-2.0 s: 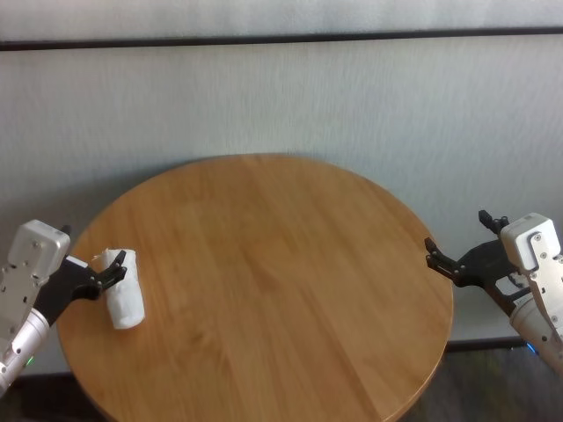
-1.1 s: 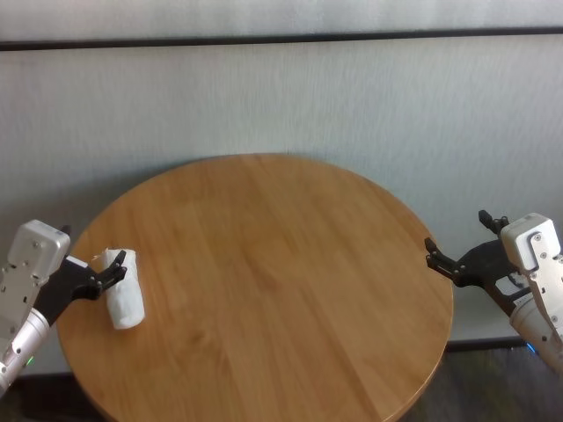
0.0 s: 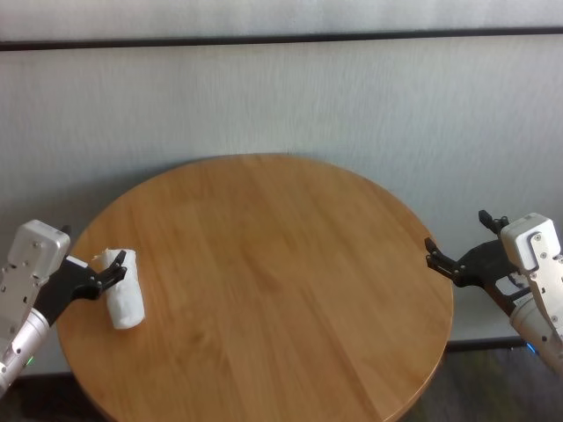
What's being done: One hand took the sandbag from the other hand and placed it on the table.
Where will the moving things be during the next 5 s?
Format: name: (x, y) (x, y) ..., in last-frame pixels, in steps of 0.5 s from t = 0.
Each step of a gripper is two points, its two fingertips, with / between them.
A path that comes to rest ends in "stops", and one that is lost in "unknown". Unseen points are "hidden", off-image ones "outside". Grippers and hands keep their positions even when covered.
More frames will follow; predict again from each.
robot's left gripper: (67, 219)/(119, 244) (67, 219)/(119, 244) (67, 219)/(119, 244) (67, 219)/(119, 244) (63, 217)/(115, 242) (60, 219)/(113, 242) (66, 233)/(120, 250) (72, 248)/(126, 262) (75, 261)/(129, 273) (80, 259)/(134, 271) (86, 262)/(139, 272)

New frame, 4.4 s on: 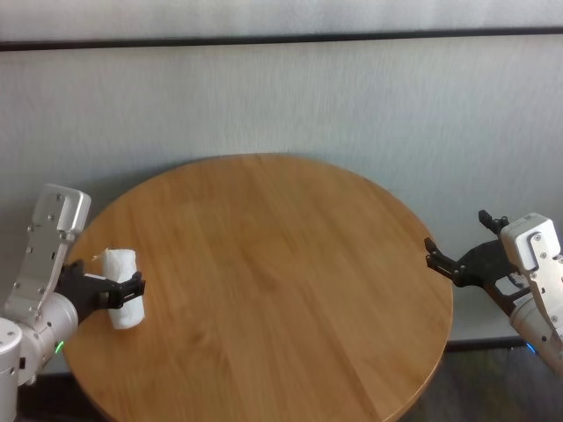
robot's left gripper: (79, 259)/(133, 271) (84, 260)/(138, 271) (90, 268)/(144, 277) (95, 275)/(148, 283) (100, 281)/(153, 288) (100, 284)/(152, 291) (97, 287)/(150, 294) (93, 285)/(145, 292) stops

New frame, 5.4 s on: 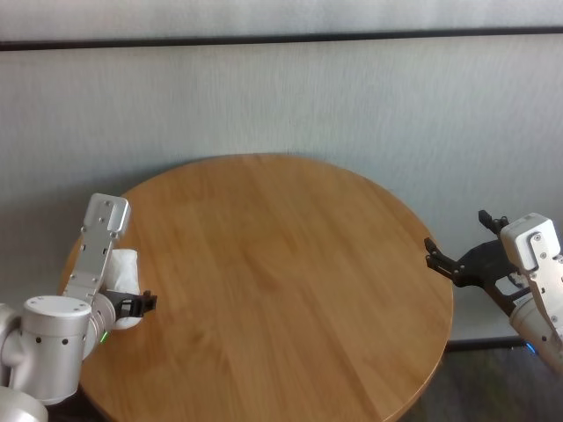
white sandbag: (122, 288) (124, 287) (124, 287) (124, 287) (124, 287) (124, 287) (124, 287) (124, 271) (145, 251) (172, 230) (198, 209)
robot's left gripper: (97, 282)/(142, 290) (104, 283)/(136, 288) (107, 283)/(133, 288) (108, 284)/(133, 288) (108, 284)/(132, 288) (108, 284)/(132, 288) (106, 282)/(131, 286) (105, 270)/(130, 274) (119, 252)/(144, 258) (139, 228)/(164, 236) (172, 207)/(196, 219)

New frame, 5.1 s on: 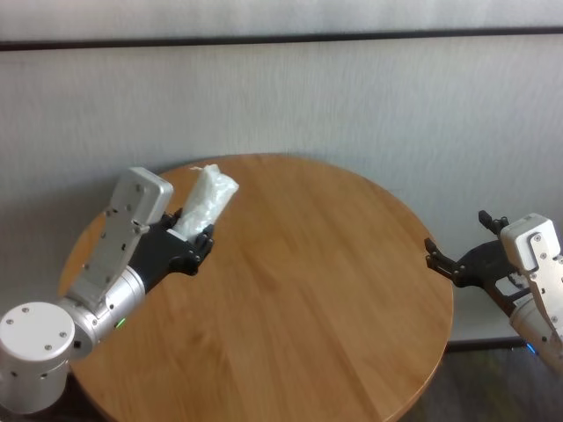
white sandbag: (203, 205) (233, 190) (268, 178) (288, 178) (295, 179) stops
robot's left gripper: (179, 204)/(203, 217) (212, 189)/(235, 205) (245, 175)/(267, 194) (269, 172)/(291, 192) (276, 174)/(297, 194) stops
robot's right gripper: (425, 241)/(474, 216) (425, 241)/(474, 216) (425, 241)/(474, 216) (425, 241)/(474, 216) (425, 241)/(474, 216) (425, 241)/(474, 216) (425, 241)/(474, 216) (425, 238)/(475, 213) (425, 229)/(475, 203) (417, 222)/(468, 196) (409, 211)/(458, 192)

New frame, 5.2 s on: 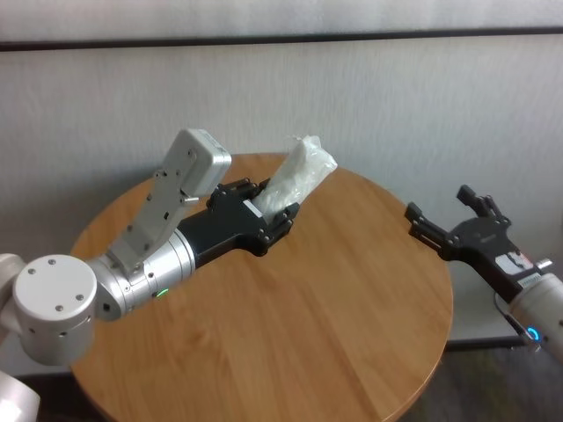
robot's right gripper: (404, 205)/(451, 189) (380, 193)/(418, 191) (350, 190)/(381, 195) (328, 188)/(356, 194) (314, 184)/(341, 191) (304, 179)/(330, 187) (296, 172)/(321, 182) (293, 170)/(317, 181) (292, 170)/(317, 180) (291, 168)/(316, 178) (287, 166)/(311, 177)

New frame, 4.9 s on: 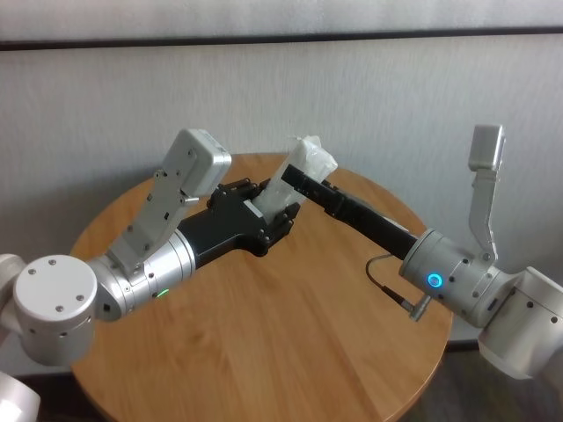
robot's left gripper: (274, 175)/(295, 195) (274, 175)/(295, 195) (274, 175)/(295, 195) (274, 175)/(295, 195) (274, 175)/(295, 195) (274, 175)/(295, 195) (274, 175)/(295, 195) (273, 174)/(297, 196) (268, 169)/(303, 202) (263, 165)/(306, 206) (262, 164)/(306, 206)
robot's right gripper: (287, 166)/(312, 177) (286, 166)/(309, 176) (290, 167)/(306, 174) (293, 168)/(305, 174) (293, 168)/(305, 173) (293, 168)/(305, 173) (291, 169)/(303, 174) (291, 171)/(302, 177) (292, 172)/(303, 178) (299, 166)/(311, 173) (297, 168)/(310, 174)

